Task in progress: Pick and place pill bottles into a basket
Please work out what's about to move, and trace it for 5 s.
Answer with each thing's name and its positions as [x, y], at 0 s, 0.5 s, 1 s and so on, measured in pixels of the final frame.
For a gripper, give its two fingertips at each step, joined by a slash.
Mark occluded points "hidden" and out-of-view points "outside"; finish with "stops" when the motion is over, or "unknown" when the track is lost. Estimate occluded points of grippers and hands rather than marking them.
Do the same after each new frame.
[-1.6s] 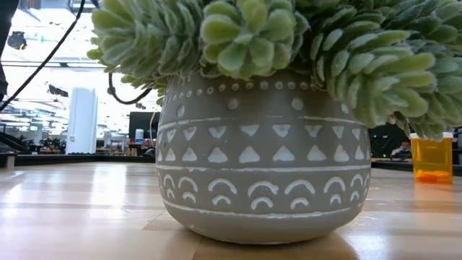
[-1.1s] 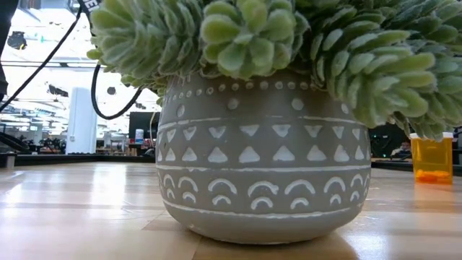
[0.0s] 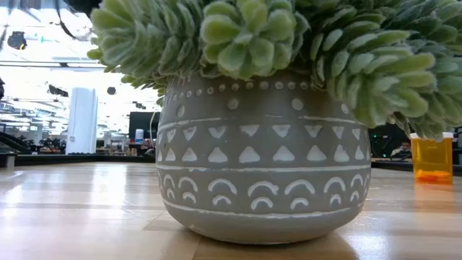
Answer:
left gripper: outside outside outside outside outside [79, 5]/[77, 1] [78, 2]/[76, 0] [78, 12]/[76, 10] [77, 31]/[76, 26] stops

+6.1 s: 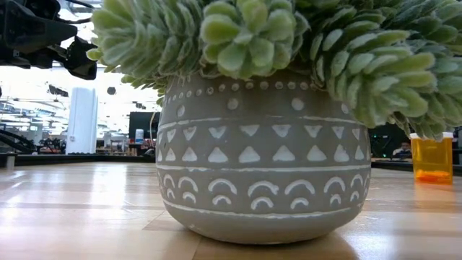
orange pill bottle with white cap: [432, 158] [432, 158] [432, 158] [432, 158] [432, 158] [429, 154] [425, 148] [422, 144] hidden hidden hidden

